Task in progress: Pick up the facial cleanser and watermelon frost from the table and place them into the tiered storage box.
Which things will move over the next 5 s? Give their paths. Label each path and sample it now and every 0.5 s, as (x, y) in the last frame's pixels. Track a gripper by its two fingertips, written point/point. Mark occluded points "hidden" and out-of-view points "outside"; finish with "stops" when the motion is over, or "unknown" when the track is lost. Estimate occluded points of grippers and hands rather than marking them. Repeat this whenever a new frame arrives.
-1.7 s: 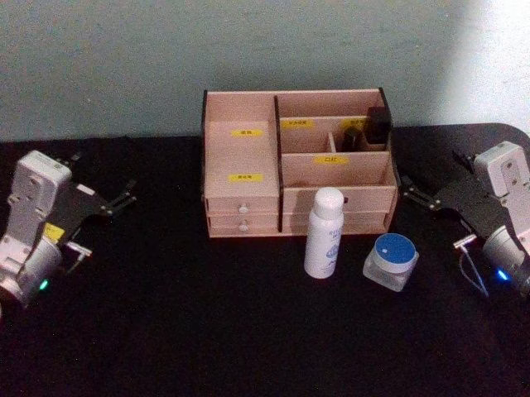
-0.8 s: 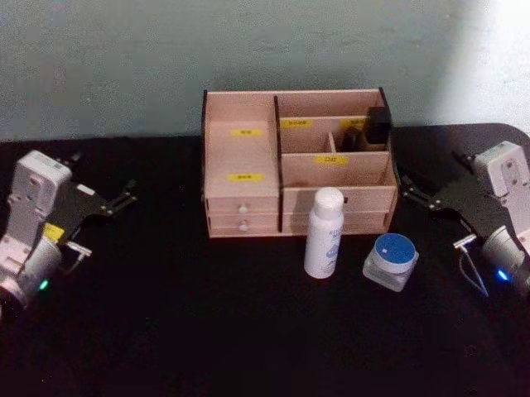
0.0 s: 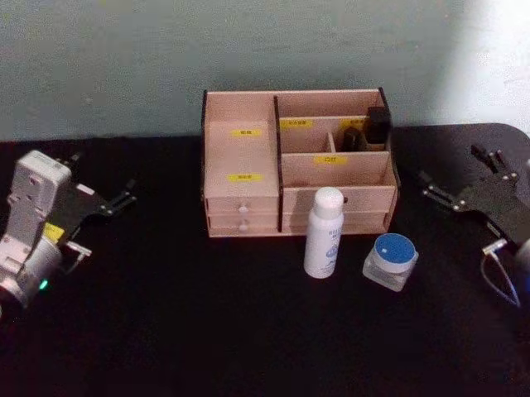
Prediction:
white cleanser bottle: (325, 233) (325, 233) (325, 233) (325, 233) (325, 233) (325, 233) (325, 233) (325, 233) (325, 233) (326, 227) (331, 197)
robot's right gripper: (425, 174)/(475, 146) (375, 207)/(417, 169) (330, 238)/(363, 198) (321, 241)/(353, 205) (312, 244)/(343, 210) (310, 244)/(341, 212) (306, 244)/(336, 212) (306, 244)/(336, 212) (311, 237)/(330, 218) stops

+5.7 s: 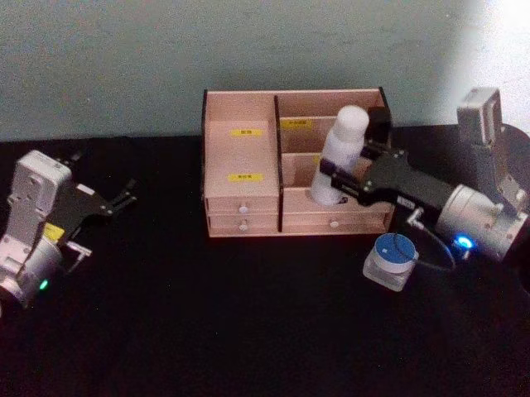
white cleanser bottle: (340, 156) (333, 133) (326, 109) (322, 101) (319, 112) (320, 120) (318, 125) (316, 128) stops
robot's right gripper: (326, 158)/(346, 140) (325, 117)/(347, 102) (314, 103)/(336, 88) (309, 103)/(331, 89) (308, 115)/(329, 102) (308, 124)/(329, 111) (308, 124)/(329, 111) (302, 129)/(337, 107) (301, 125)/(337, 102) (319, 123)/(357, 97) (364, 166)/(402, 139)

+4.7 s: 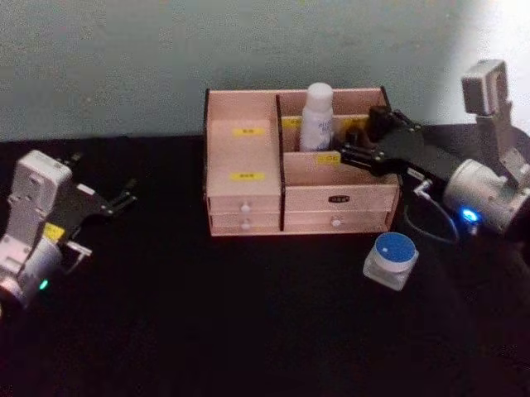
robot's right gripper: (336, 138)/(374, 111) (374, 188)/(412, 160) (379, 230)/(415, 205) (374, 249)/(408, 225) (374, 257)/(409, 230) (375, 260)/(409, 232) (379, 261)/(414, 233) (380, 261)/(414, 233) (381, 260)/(413, 234) (384, 257)/(408, 237) (384, 254)/(409, 234)

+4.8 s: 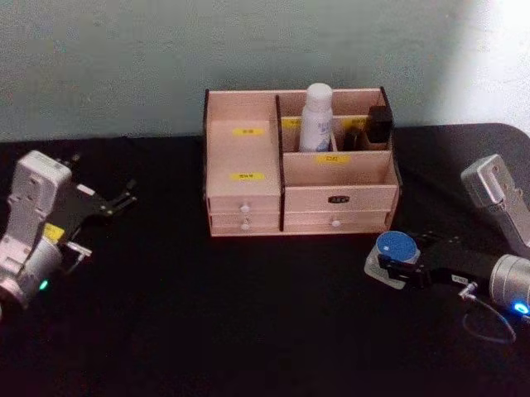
clear jar with blue lid: (393, 260) (389, 250) (356, 221) (324, 200) (293, 179) (269, 164) (254, 160) (250, 158) stops
robot's right gripper: (384, 257)/(408, 237) (382, 247)/(406, 227) (349, 219)/(371, 196) (308, 191)/(329, 166) (280, 176)/(300, 150) (261, 160)/(281, 136) (246, 160)/(265, 135) (241, 155)/(260, 132) stops

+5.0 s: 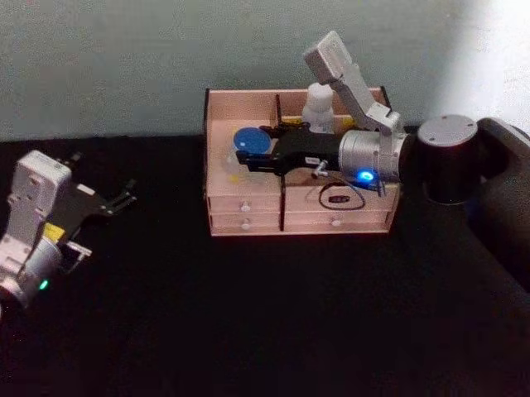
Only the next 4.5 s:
robot's right gripper: (241, 152)/(261, 131) (238, 157)/(266, 127) (242, 149)/(272, 117) (289, 157)/(319, 123) (396, 141)/(441, 116) (449, 158)/(503, 144) (437, 188)/(488, 175) stops

